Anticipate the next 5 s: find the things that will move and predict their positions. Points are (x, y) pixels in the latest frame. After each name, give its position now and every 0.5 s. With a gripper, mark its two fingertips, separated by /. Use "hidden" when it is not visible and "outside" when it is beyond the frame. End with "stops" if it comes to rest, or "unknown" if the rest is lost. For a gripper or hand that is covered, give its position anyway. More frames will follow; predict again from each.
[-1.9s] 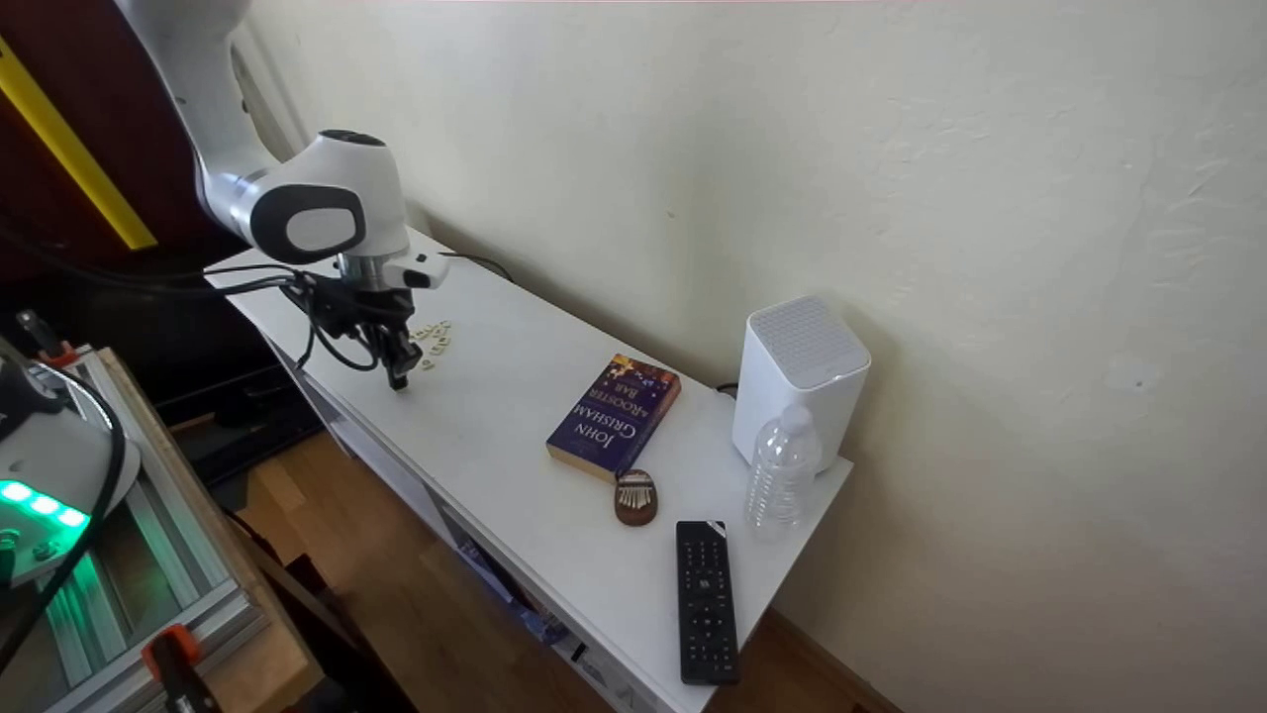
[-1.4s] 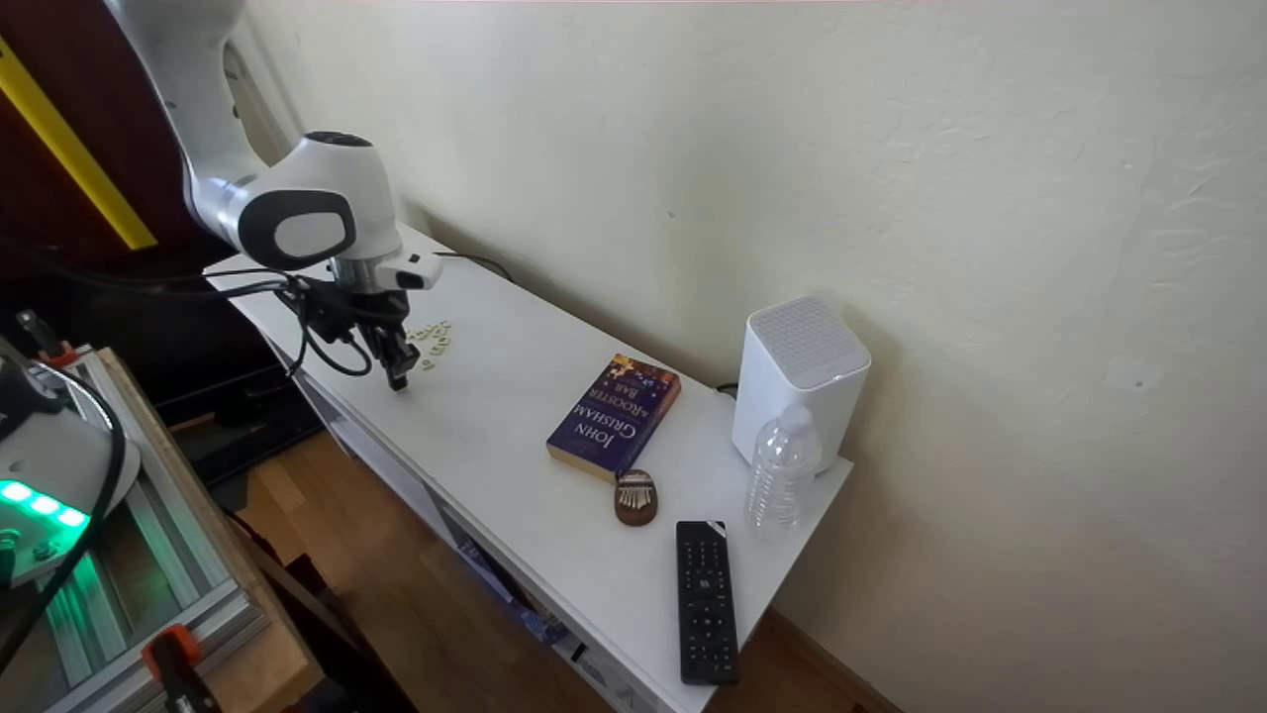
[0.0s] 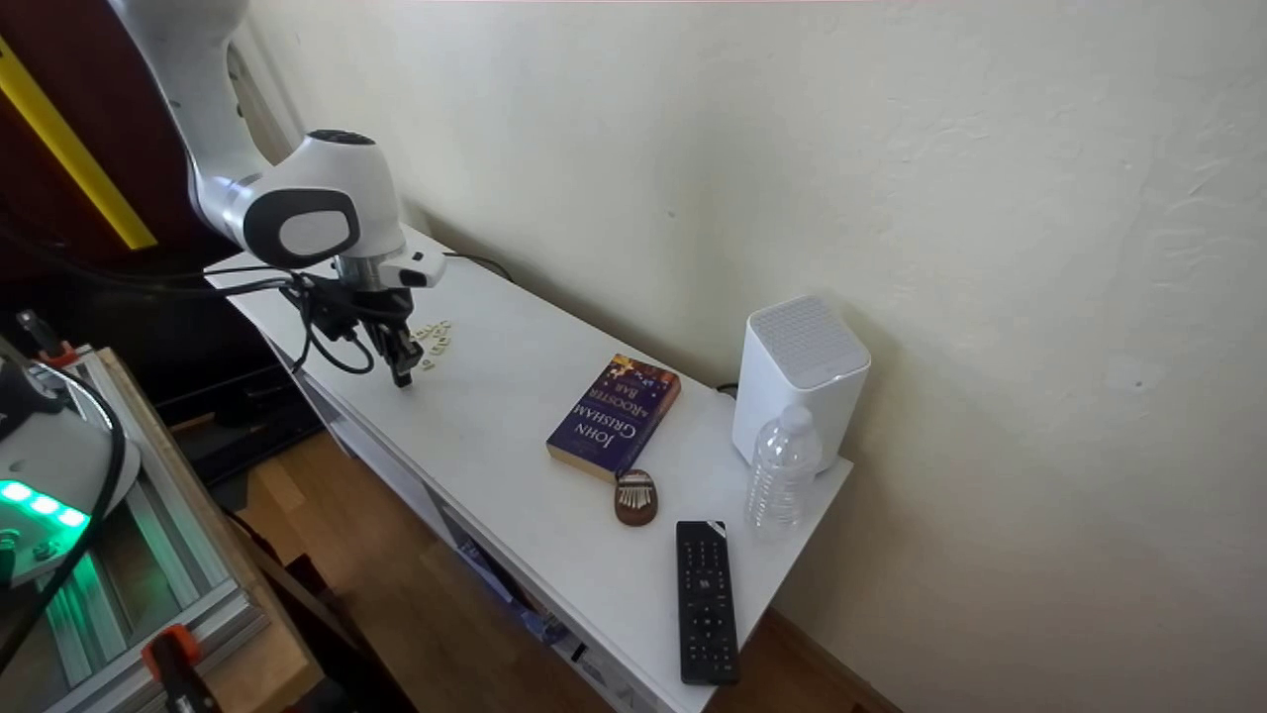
gripper: (404, 384)/(404, 384) (403, 383)/(403, 383) (401, 383)/(401, 382) (401, 383)/(400, 382) (398, 374)/(398, 374) (389, 369)/(386, 366) (391, 374)/(381, 354) (402, 370)/(387, 339) (400, 365)/(387, 334) (394, 358)/(384, 327) (398, 347)/(389, 316)

